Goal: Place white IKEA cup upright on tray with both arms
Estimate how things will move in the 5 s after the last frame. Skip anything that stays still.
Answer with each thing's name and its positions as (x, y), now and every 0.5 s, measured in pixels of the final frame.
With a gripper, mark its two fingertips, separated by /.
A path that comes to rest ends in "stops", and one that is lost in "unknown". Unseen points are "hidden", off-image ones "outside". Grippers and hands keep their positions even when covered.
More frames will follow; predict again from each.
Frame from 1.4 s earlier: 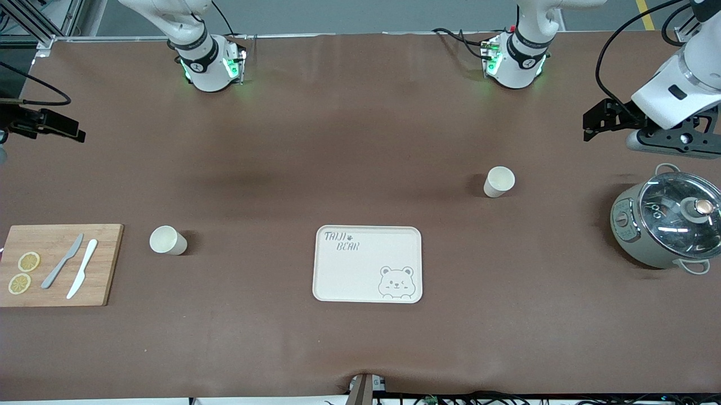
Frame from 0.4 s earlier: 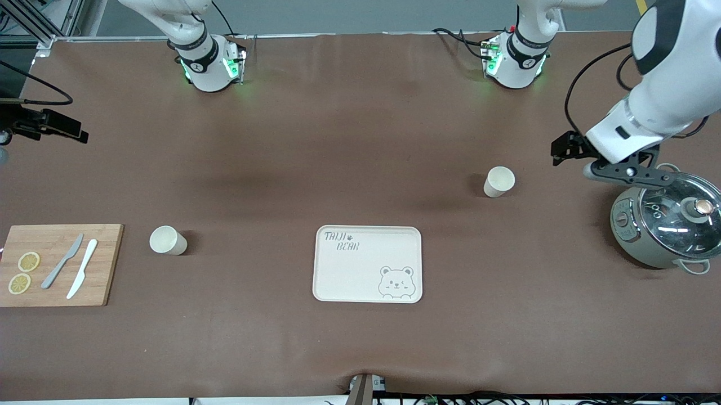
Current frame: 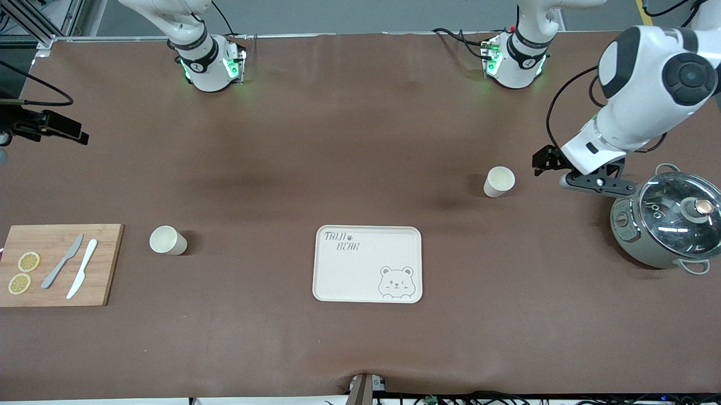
white cup: (499, 181) (499, 181) (499, 181) (499, 181) (498, 181) (497, 182) (494, 185) (491, 198) (471, 218) (444, 234) (415, 247)
robot's left gripper: (537, 173)/(575, 180) (519, 177)/(553, 183) (511, 177)/(543, 182) (505, 180)/(535, 185) (496, 186)/(525, 191) (492, 188)/(514, 191) (499, 190)/(501, 191) (501, 203)/(502, 203) (484, 223)/(485, 223) (447, 238)/(448, 238) (420, 250)/(421, 250)
robot's right gripper: (44, 138)/(86, 141) (79, 185)/(118, 184) (105, 214)/(138, 210) (112, 222)/(144, 216) (114, 235)/(145, 229) (124, 243)/(154, 236) (130, 247)/(160, 238) (132, 248)/(162, 239) (134, 248)/(164, 240) stops

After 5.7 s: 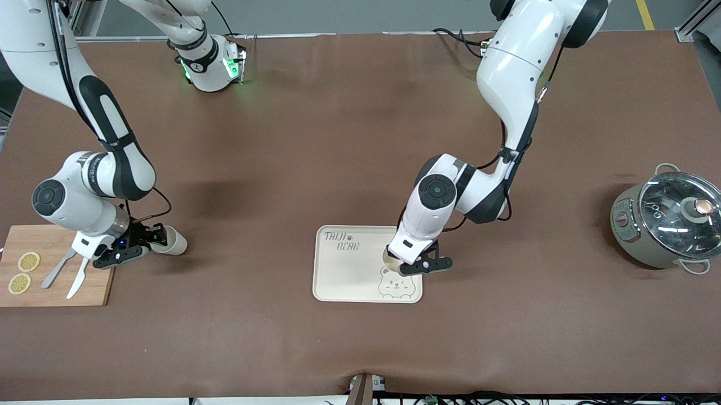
white cup: (168, 241) (168, 241) (168, 241) (171, 240) (189, 244) (232, 250) (282, 251) (311, 259) (330, 264) (342, 262) (344, 263)
robot's left gripper: (404, 260)/(406, 259) (401, 262)/(402, 262) (400, 263)/(401, 263) (399, 265)/(405, 264) (392, 263)/(419, 259) (398, 256)/(430, 249) (444, 255)/(480, 249) (507, 265)/(548, 262) (559, 258)/(601, 257) (605, 228)/(648, 231) (597, 184)/(640, 187)
robot's right gripper: (150, 248)/(165, 243) (157, 246)/(159, 245) (157, 246)/(159, 245) (158, 243)/(159, 243) (177, 251)/(178, 251) (222, 251)/(223, 251) (278, 249)/(279, 249) (306, 257)/(307, 257) (324, 264)/(325, 264) (334, 260)/(336, 261) (329, 259)/(339, 263)

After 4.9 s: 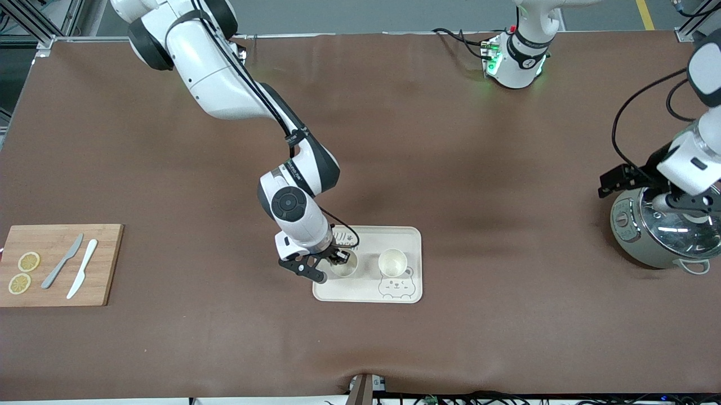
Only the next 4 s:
robot's left gripper: (602, 196)/(643, 199) (579, 160)/(623, 165) (583, 145)/(631, 152) (585, 134)/(635, 142) (590, 129)/(641, 138) (592, 131)/(642, 140) stops
robot's right gripper: (332, 260)/(336, 262) (319, 257)/(344, 267) (301, 240)/(333, 250) (212, 179)/(252, 187) (103, 135)/(147, 138) (66, 146)/(108, 147) (50, 141)/(93, 141) stops

